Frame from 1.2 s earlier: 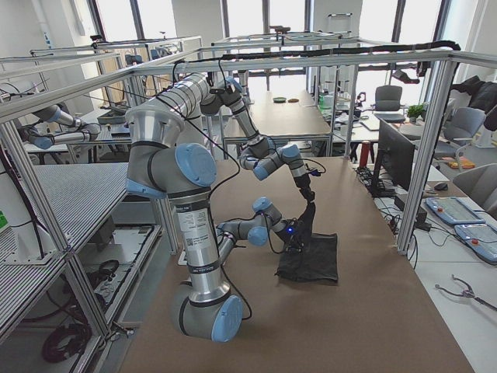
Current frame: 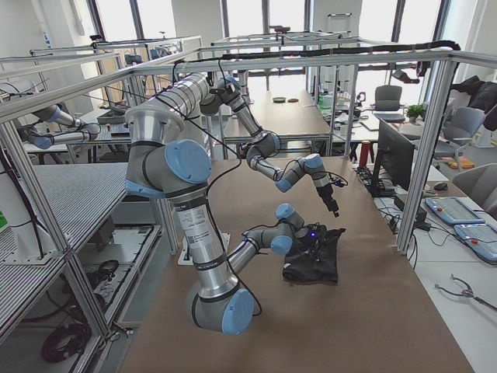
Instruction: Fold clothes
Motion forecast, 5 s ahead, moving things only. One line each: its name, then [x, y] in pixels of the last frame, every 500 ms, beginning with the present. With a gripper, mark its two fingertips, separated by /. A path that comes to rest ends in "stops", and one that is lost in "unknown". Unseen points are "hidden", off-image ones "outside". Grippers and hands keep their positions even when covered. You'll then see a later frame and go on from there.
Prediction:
metal grabber tool: [467, 294] [470, 294] [473, 295] [480, 297] [484, 295] [488, 288] hidden hidden hidden hidden hidden
left gripper: [317, 262]/[322, 259] [312, 264]/[317, 261] [308, 266]/[312, 264] [309, 266]/[313, 264] [323, 263]/[327, 261] [340, 267]/[343, 265] [333, 267]/[336, 265] [326, 267]/[330, 265] [322, 266]/[326, 264] [323, 266]/[327, 264] [331, 268]/[335, 265]

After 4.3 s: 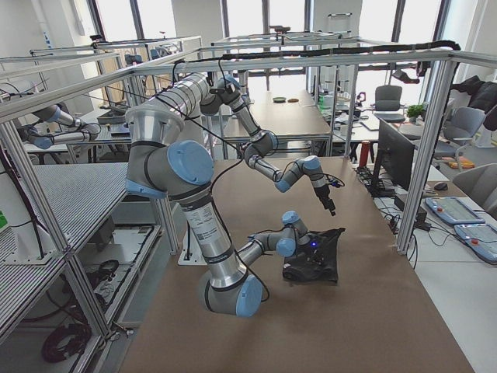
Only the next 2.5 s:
black garment: [312, 256] [317, 259] [321, 262] stops
left gripper: [320, 266]/[324, 263] [328, 267]/[332, 265] [335, 269]/[339, 266] [347, 280]/[351, 277] [365, 308]/[369, 305] [379, 329]/[383, 326]
right gripper: [332, 216]/[335, 214] [332, 216]/[335, 215] [332, 217]/[335, 215] [331, 209]/[334, 208] [330, 189]/[333, 188] [329, 173]/[332, 172]

